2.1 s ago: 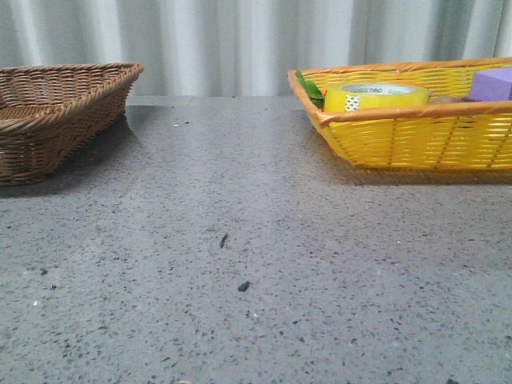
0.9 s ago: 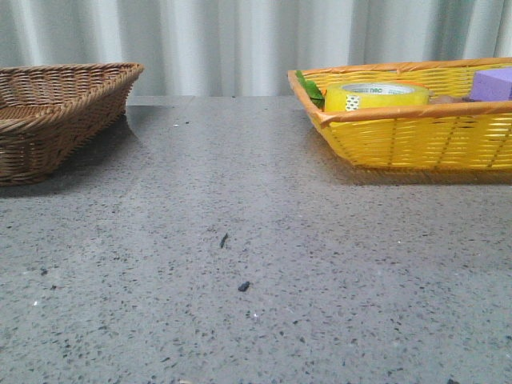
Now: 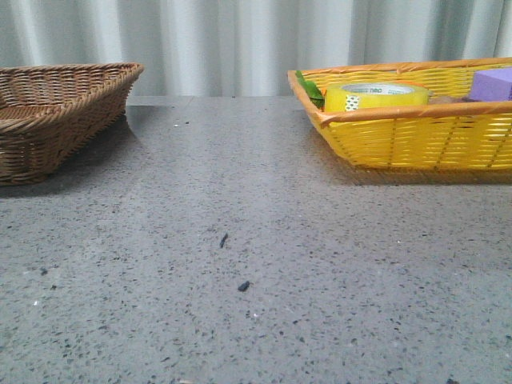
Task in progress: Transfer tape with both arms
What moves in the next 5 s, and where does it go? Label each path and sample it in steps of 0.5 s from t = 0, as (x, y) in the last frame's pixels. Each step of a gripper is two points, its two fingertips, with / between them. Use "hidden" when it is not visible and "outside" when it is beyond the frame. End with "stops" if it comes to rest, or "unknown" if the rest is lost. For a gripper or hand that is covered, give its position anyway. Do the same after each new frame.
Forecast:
yellow tape roll: (376, 113) (376, 113) (376, 113) (376, 113) (377, 113) (377, 113) hidden hidden hidden (230, 130) (230, 130)

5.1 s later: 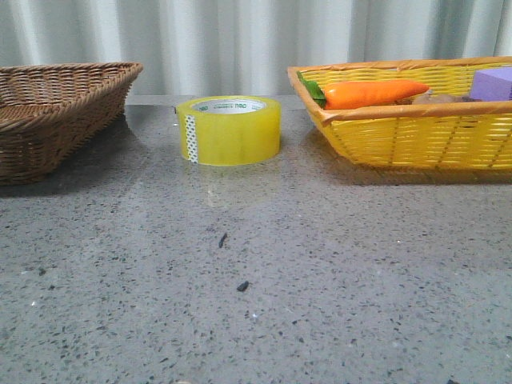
yellow tape roll: (230, 130) (230, 130) (232, 133) (237, 136) hidden (18, 35) (14, 109) (13, 117) stops
left gripper: outside (175, 90)/(222, 86) (179, 112)/(215, 110) (188, 114)/(208, 114) outside outside outside outside outside outside outside

